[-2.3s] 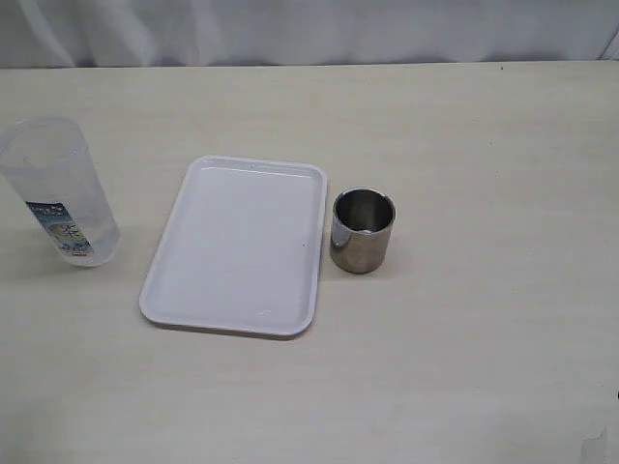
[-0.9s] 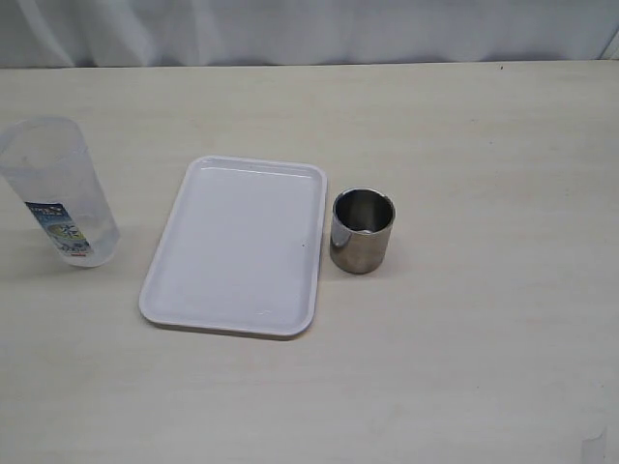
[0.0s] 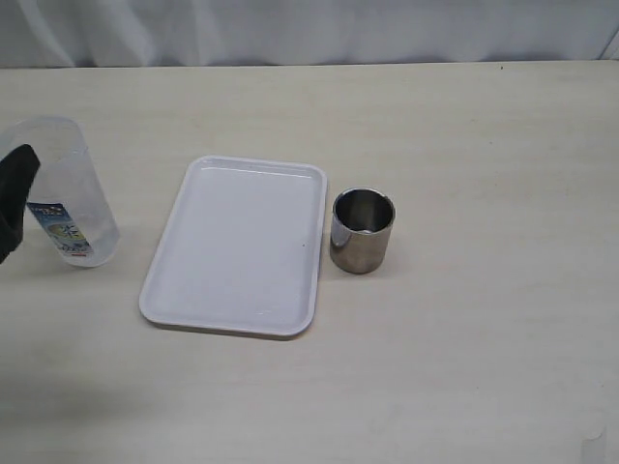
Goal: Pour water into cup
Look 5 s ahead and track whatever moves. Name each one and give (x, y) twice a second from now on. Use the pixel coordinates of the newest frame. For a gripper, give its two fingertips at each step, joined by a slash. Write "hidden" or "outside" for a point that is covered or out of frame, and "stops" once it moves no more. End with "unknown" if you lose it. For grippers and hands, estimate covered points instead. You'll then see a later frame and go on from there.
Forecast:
robot's left gripper: outside/(23, 147) outside/(76, 188) (23, 198)/(105, 211) (34, 167)/(114, 183) (35, 162)/(115, 178) (46, 164)/(105, 176) (48, 164)/(106, 177) (48, 164)/(106, 177) (54, 165)/(111, 179) stops
robot's right gripper: outside outside outside outside outside outside outside (537, 184)/outside (406, 230)/(475, 168) (368, 248)/(417, 189) (353, 256)/(394, 200)

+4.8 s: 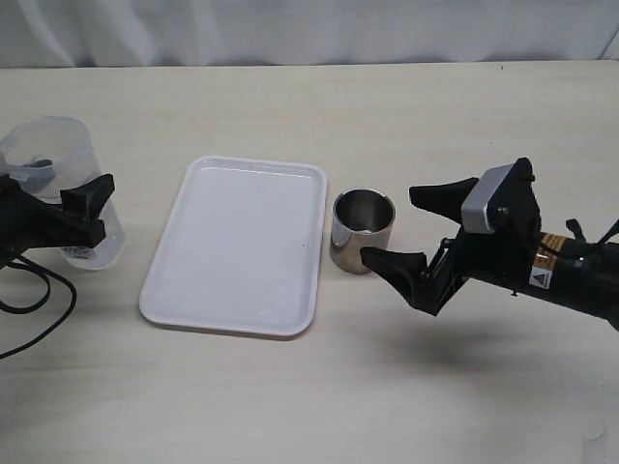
clear plastic bottle with label: (67, 195) (67, 195) (67, 195) (71, 194) (77, 192) (85, 189) (152, 154) (226, 114) (272, 116) (281, 131) (290, 160)
robot's left gripper: (56, 165)/(113, 180) (56, 165)/(113, 179) (56, 165)/(113, 179) (64, 162)/(120, 178) (67, 161)/(122, 178) (71, 160)/(125, 178) (135, 104)/(182, 132) (231, 82)/(271, 121) (284, 86)/(315, 136) (301, 102)/(326, 158) (313, 137)/(331, 194)
robot's right gripper: (360, 250)/(406, 195) (345, 252)/(383, 200) (335, 247)/(368, 196) (323, 259)/(353, 202) (324, 254)/(355, 198) (329, 243)/(353, 203) (327, 249)/(348, 207) stops

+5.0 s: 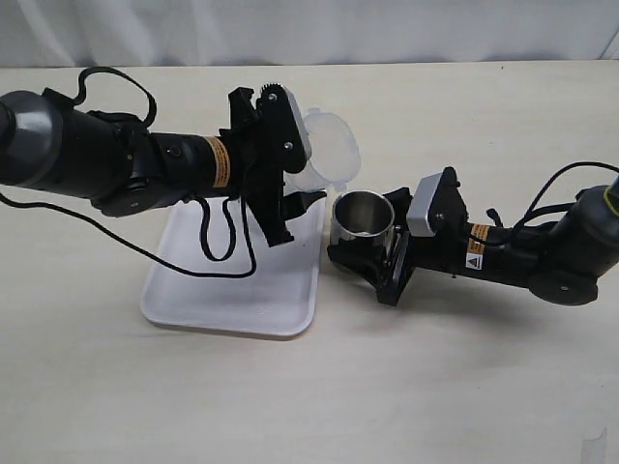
clear plastic bottle with label: (290, 160) (305, 151) (305, 156) (307, 157) (308, 153) (309, 151) (311, 148) (314, 145) (320, 138) (326, 131) (331, 128)
robot's left gripper: (313, 137)/(331, 194) (329, 122)/(339, 181) (337, 132)/(334, 193) (341, 120)/(332, 180) (343, 121)/(327, 179) (344, 121)/(326, 179) (348, 121)/(326, 177) (353, 121)/(326, 174) (366, 114)/(338, 166) (371, 116)/(336, 163) (382, 113)/(343, 154)

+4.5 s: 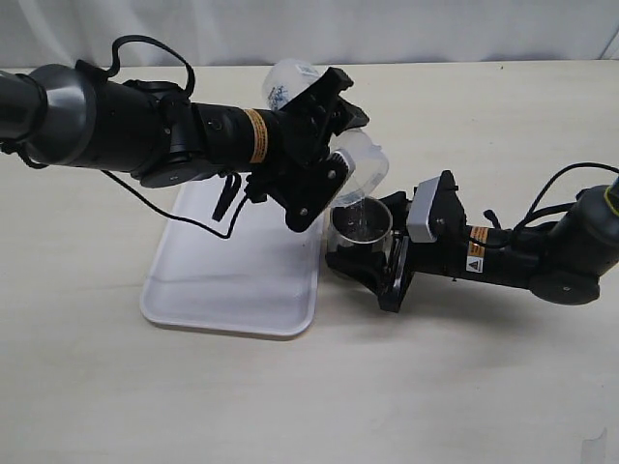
clear plastic bottle with label: (326, 131) (331, 128) (336, 125) (335, 118) (296, 96) (156, 38) (95, 35) (115, 63) (119, 69) stops
robot's left gripper: (371, 116)/(336, 163) (382, 113)/(343, 154) (386, 113)/(345, 151) (382, 105)/(350, 155) (309, 51)/(340, 106) outside (87, 13)/(137, 19) (108, 45)/(154, 53) (110, 45)/(156, 53) (105, 52)/(160, 62) (99, 65)/(163, 76)

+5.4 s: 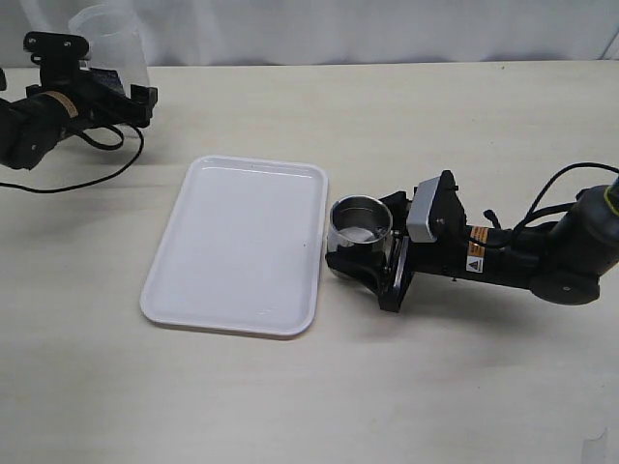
robot's left gripper: (93, 81)/(159, 92) (82, 75)/(152, 88) (41, 30)/(124, 49) outside outside outside outside outside outside outside outside

